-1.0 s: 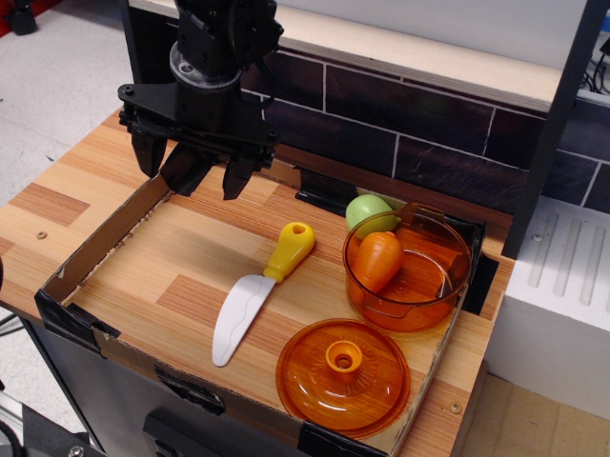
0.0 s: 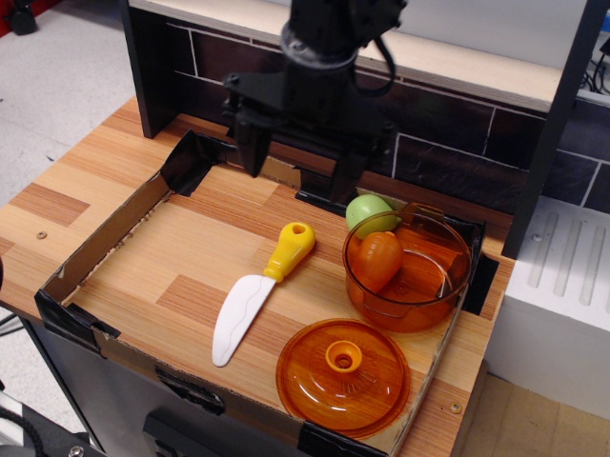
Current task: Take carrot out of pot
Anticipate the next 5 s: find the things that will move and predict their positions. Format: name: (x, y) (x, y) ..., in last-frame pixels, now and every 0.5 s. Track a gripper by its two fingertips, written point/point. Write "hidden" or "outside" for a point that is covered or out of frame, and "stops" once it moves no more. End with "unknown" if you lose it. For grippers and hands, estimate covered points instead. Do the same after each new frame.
orange toy carrot: (376, 262) (376, 262) (376, 262) (377, 262) (378, 262) (388, 265) (389, 266) (399, 266) (402, 255) (385, 214) (227, 201)
black robot gripper: (253, 175)/(336, 201) (329, 212)/(414, 240) (342, 233)/(425, 259) (357, 252)/(437, 279) (367, 261)/(447, 288) (361, 267)/(440, 293) (356, 271)/(435, 298) (366, 278)/(426, 298) (370, 268)/(424, 286) (352, 236)/(409, 252) (199, 224)/(252, 238)

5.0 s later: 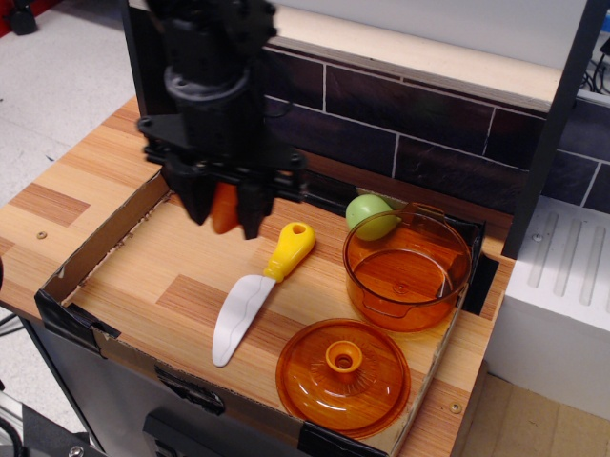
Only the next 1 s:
orange toy carrot: (227, 201) (220, 213) (213, 225)
black robot gripper: (199, 224)/(252, 238) (192, 234)/(241, 248) (185, 245)/(230, 259)

